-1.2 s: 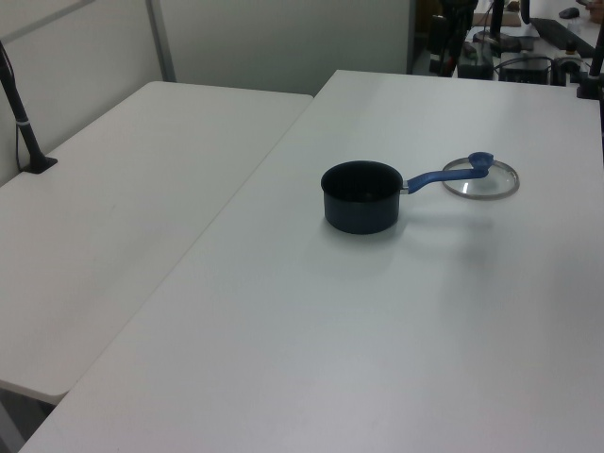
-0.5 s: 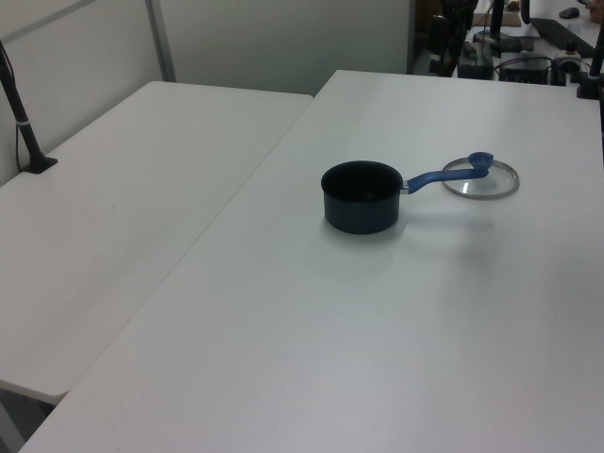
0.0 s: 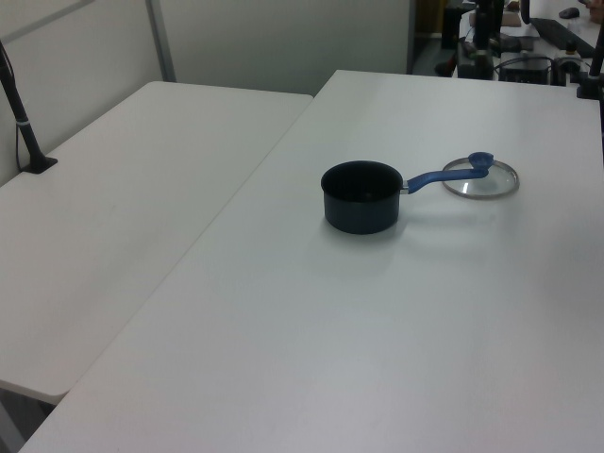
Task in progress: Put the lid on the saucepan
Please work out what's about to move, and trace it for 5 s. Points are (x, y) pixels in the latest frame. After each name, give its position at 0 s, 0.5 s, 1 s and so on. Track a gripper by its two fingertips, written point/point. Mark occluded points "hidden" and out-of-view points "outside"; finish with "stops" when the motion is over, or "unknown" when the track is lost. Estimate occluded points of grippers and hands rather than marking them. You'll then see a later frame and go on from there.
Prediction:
glass lid with blue knob: (480, 176) (480, 176) (480, 176) (477, 176) (431, 159) (379, 143) (364, 170) (361, 177) stops
gripper: (484, 52)/(482, 68) (490, 118)/(490, 137) (488, 149)/(488, 168) (479, 158)/(477, 172) (457, 90)/(454, 102) (385, 126)/(378, 139) (371, 151)/(362, 165) (368, 159)/(358, 173) (370, 150)/(355, 170) (430, 67)/(413, 83) (477, 45)/(462, 60)

